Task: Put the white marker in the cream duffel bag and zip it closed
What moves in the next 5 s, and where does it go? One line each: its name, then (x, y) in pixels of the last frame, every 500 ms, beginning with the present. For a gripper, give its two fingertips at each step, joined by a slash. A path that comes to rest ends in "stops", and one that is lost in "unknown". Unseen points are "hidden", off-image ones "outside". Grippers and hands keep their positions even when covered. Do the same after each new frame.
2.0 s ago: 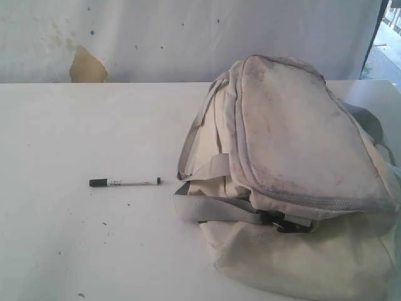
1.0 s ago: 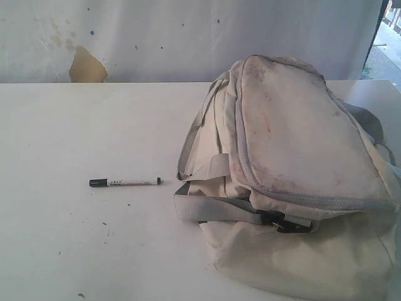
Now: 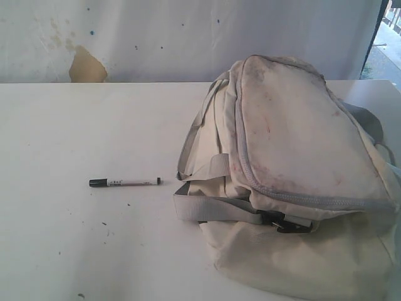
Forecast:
cream duffel bag: (293, 182) (293, 182) (293, 182) (293, 182) (293, 182) (293, 182) (293, 183) (291, 187) (285, 191) (280, 193) (276, 194)
robot's left gripper: outside outside/(22, 99) (66, 107)/(103, 105) (127, 95)/(162, 80) (185, 112)/(216, 88) (214, 121)/(247, 99) (234, 133)/(242, 128) (238, 136)/(239, 135) (216, 148)/(217, 147) (213, 160)/(215, 158) (213, 160)/(215, 159)
robot's right gripper: outside (389, 154)/outside (380, 171)/outside (363, 165)/outside (352, 154)/(391, 175) (355, 145)/(394, 165) (354, 148)/(392, 162) (337, 156)/(373, 168) (337, 137)/(372, 150) (322, 80)/(329, 104) (314, 84)/(317, 107)

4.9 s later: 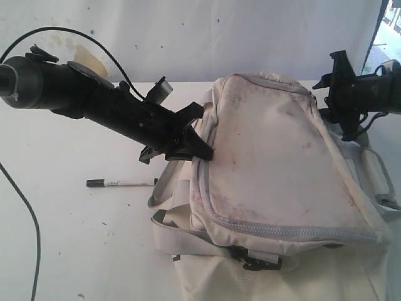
white marker: (122, 182) (122, 182) (122, 182) (121, 182) (119, 182) (118, 183) (114, 183) (110, 183) stops
cream duffel bag: (276, 194) (276, 194) (276, 194) (274, 191) (273, 191) (273, 192) (270, 194) (268, 195) stops
robot's left gripper: (213, 160)/(215, 159) (213, 160)/(215, 159) (213, 160)/(214, 159) (213, 160)/(214, 159) (212, 161)/(214, 160) (212, 161)/(214, 160) (211, 163)/(212, 162) (210, 167)/(211, 166) (209, 168)/(210, 168) (197, 175)/(222, 161) (161, 139)/(188, 131)
robot's right gripper: (315, 87)/(318, 110) (311, 88)/(313, 107) (311, 92)/(311, 93) (296, 60)/(297, 60) (275, 95)/(275, 94) (275, 69)/(275, 69) (253, 62)/(253, 62) (226, 73)/(226, 73) (219, 79)/(243, 68) (222, 53)/(250, 58) (231, 92)/(260, 99)

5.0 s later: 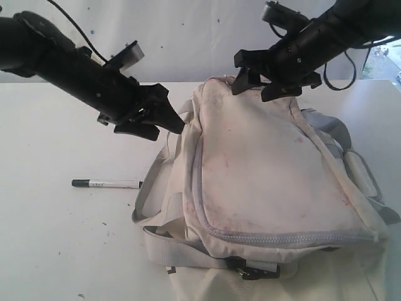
robot's left gripper: (161, 139)/(188, 131) (185, 63)/(212, 55) (213, 63)/(230, 47) (219, 72)/(236, 61) (227, 73)/(241, 64) (224, 75)/(238, 69) (226, 88)/(240, 82) (232, 90)/(234, 89) (228, 78)/(230, 77) (227, 79)/(229, 77) (201, 77)/(203, 76)
robot's right gripper: (231, 92)/(260, 99) (284, 98)/(311, 107) (298, 99)/(324, 107) (302, 101)/(329, 107) (302, 105)/(328, 112) (301, 105)/(327, 111) (302, 104)/(327, 111) (299, 98)/(324, 105) (282, 92)/(303, 101) (279, 106)/(282, 107) (289, 104)/(292, 106)

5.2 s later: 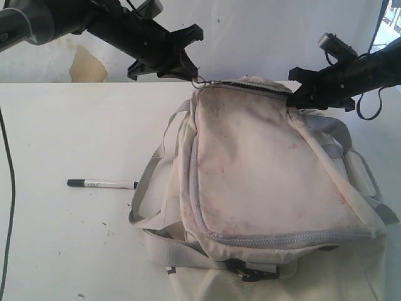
cream duffel bag: (264, 195) (264, 195) (265, 194) (270, 190) stops
robot's left gripper: (194, 76)/(196, 75) (174, 92)/(176, 91) (176, 86)/(178, 85) (182, 112)/(184, 111) (183, 140)/(185, 139) (180, 207)/(183, 206) (177, 228)/(183, 226) (147, 203)/(176, 198) (77, 175)/(106, 172) (29, 168)/(61, 169) (31, 159)/(63, 160)
robot's right gripper: (290, 104)/(293, 106) (291, 104)/(294, 105) (291, 103)/(294, 105) (293, 92)/(296, 94) (295, 90)/(297, 92) (295, 90)/(298, 92) (294, 89)/(299, 92) (287, 68)/(310, 84) (291, 48)/(318, 64) (249, 80)/(280, 88) (203, 74)/(237, 79)

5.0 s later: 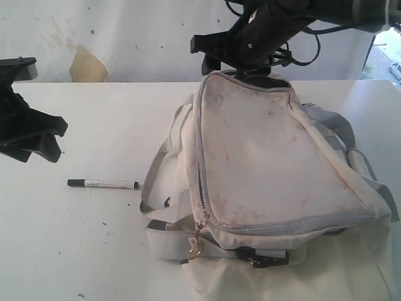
white marker: (103, 184) (103, 184) (103, 184) (103, 184) (103, 184) (103, 184) (103, 184) (111, 170) (125, 147) (139, 123) (161, 89)
robot's left gripper: (31, 158)/(63, 160) (32, 156)/(64, 157) (32, 156)/(64, 157) (33, 155)/(64, 156) (41, 150)/(71, 152) (76, 149)/(94, 162) (87, 165)/(100, 181) (101, 177)/(108, 190) (110, 171)/(115, 174) (134, 129)/(139, 129) (164, 79)/(168, 75)
robot's right gripper: (201, 72)/(235, 77) (188, 88)/(220, 87) (198, 98)/(216, 96) (209, 90)/(211, 89) (234, 85)/(237, 85) (300, 96)/(303, 96) (302, 97)/(305, 97) (302, 97)/(305, 97) (301, 97)/(304, 97) (301, 97)/(304, 96) (297, 95)/(300, 95)

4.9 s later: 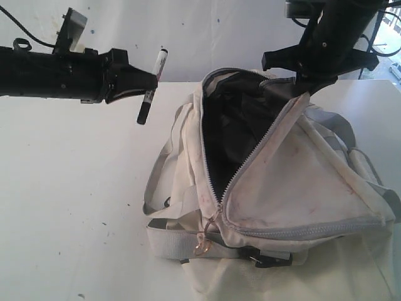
white marker: (152, 87) (197, 98) (211, 102) (226, 157) hidden hidden hidden hidden hidden hidden hidden
robot's left gripper: (156, 85)/(160, 82) (200, 97)/(205, 94) (211, 102)/(217, 97) (210, 109)/(233, 95) (194, 101)/(228, 91) (156, 113)/(191, 117) (131, 150)/(164, 160) (153, 204)/(187, 218) (190, 232)/(223, 250) (185, 231)/(213, 256) (188, 226)/(218, 247)
robot's right gripper: (299, 96)/(301, 96) (294, 92)/(297, 92) (293, 92)/(296, 92) (293, 92)/(296, 92) (290, 92)/(293, 92) (264, 71)/(266, 72) (239, 67)/(269, 79) (274, 95)/(283, 96) (292, 116)/(300, 116) stops

